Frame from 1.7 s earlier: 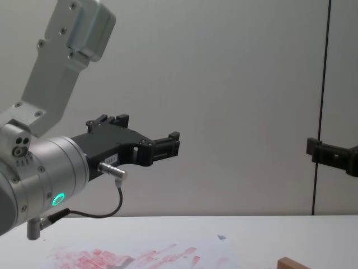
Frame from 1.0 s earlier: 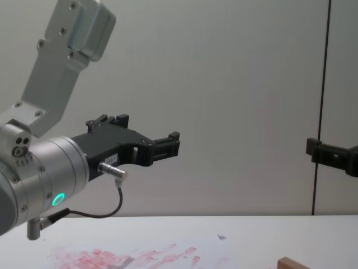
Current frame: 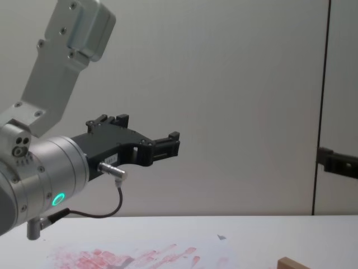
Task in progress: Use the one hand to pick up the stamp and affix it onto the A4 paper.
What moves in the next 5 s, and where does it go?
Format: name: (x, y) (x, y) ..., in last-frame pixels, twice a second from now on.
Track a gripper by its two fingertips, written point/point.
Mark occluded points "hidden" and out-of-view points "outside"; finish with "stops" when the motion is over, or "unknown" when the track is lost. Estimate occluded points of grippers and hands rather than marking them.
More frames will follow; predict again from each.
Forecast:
wooden block stamp: (292, 266) (292, 266) (292, 266) (292, 266) (292, 266) (291, 266) (286, 265) (273, 253) (224, 214) (190, 238) (175, 261)
robot's right gripper: (318, 160)/outside (335, 206)/outside (317, 257)/outside outside/(345, 260) outside/(313, 263) outside/(292, 266) outside (262, 257)/(271, 252) (206, 211)/(216, 207) (171, 240)/(180, 235) outside

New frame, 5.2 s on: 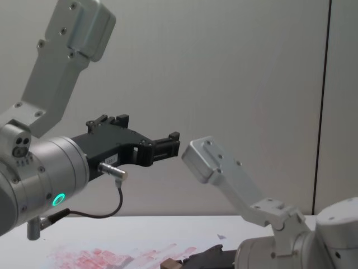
wooden block stamp: (171, 266) (191, 264) (206, 263) (212, 263) (221, 256) (242, 242) (264, 227) (287, 236) (297, 253) (299, 265) (294, 267)
robot's right gripper: outside outside/(185, 268) outside outside (201, 266)/(210, 260) (201, 209)/(210, 204) (238, 207)/(247, 203) (272, 240)/(282, 235) (286, 265)/(295, 259) outside outside

